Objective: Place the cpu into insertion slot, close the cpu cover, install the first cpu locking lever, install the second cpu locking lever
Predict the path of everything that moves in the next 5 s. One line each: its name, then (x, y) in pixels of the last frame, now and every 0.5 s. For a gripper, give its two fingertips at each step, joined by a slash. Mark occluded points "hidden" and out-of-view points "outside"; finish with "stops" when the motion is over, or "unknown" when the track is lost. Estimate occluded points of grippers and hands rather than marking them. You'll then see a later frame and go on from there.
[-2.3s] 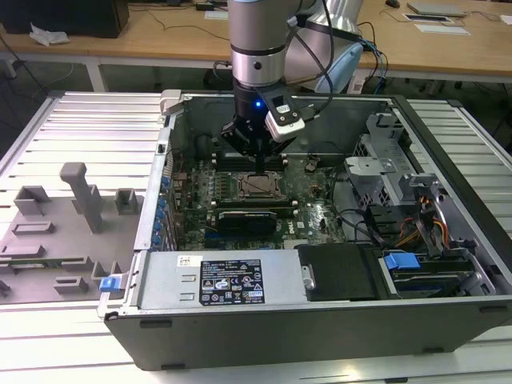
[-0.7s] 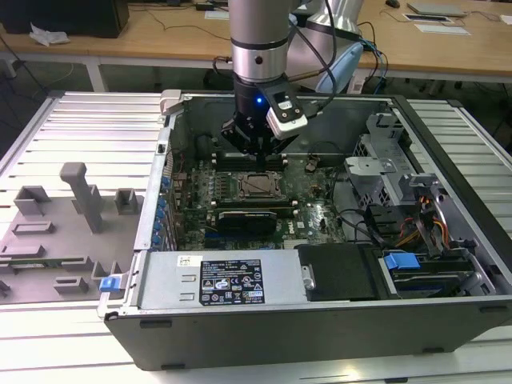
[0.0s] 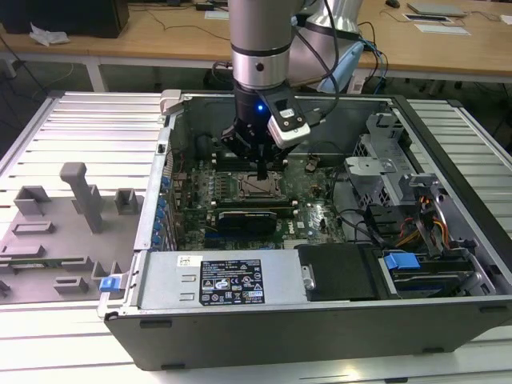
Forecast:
gripper: (262, 176)/(262, 176) (263, 182)/(262, 182) (262, 183)/(261, 183) (259, 186)/(259, 186) (256, 188)/(255, 188) (250, 190)/(250, 190) (249, 192)/(248, 192) (248, 194)/(247, 194) stops

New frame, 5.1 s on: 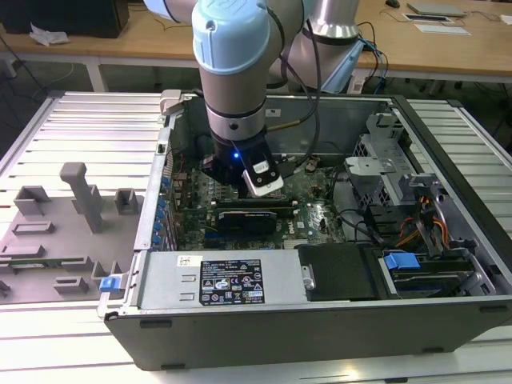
gripper: (244, 195)/(243, 195) (241, 196)/(241, 196) (239, 197)/(238, 197) (237, 197)/(237, 197) (236, 196)/(236, 196) (236, 196)/(236, 196) (237, 191)/(236, 191) (240, 194)/(239, 194) (257, 193)/(257, 193) (260, 188)/(260, 188) (260, 183)/(260, 183)

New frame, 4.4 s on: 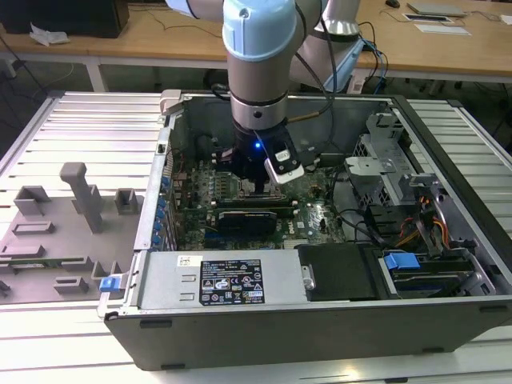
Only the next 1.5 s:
gripper: (260, 189)/(260, 189) (260, 184)/(260, 184) (260, 179)/(260, 179) (260, 179)/(260, 179)

